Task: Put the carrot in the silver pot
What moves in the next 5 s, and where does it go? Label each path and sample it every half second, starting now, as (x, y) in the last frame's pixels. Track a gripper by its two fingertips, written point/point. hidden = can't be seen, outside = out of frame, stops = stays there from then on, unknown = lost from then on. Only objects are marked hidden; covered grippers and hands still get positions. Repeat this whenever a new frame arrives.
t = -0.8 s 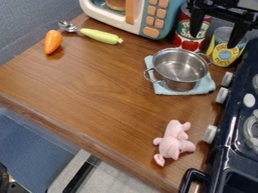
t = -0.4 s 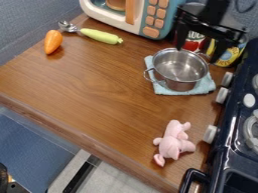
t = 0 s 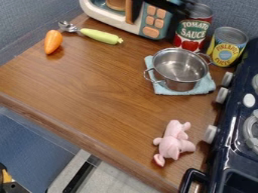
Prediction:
orange toy carrot: (53, 41) (53, 41) (53, 41) (53, 41) (59, 33) (68, 21) (76, 10) (120, 27) (165, 43) (178, 55) (185, 60)
black robot gripper: (134, 21)/(169, 39) (71, 9)/(103, 21) (44, 21)/(74, 31) (37, 32)/(65, 41) (46, 27)/(72, 35) (56, 18)/(81, 26) (67, 9)/(89, 17) (111, 25)/(133, 33) (155, 41)/(177, 50) (168, 52)/(189, 61) (176, 58)/(196, 67)

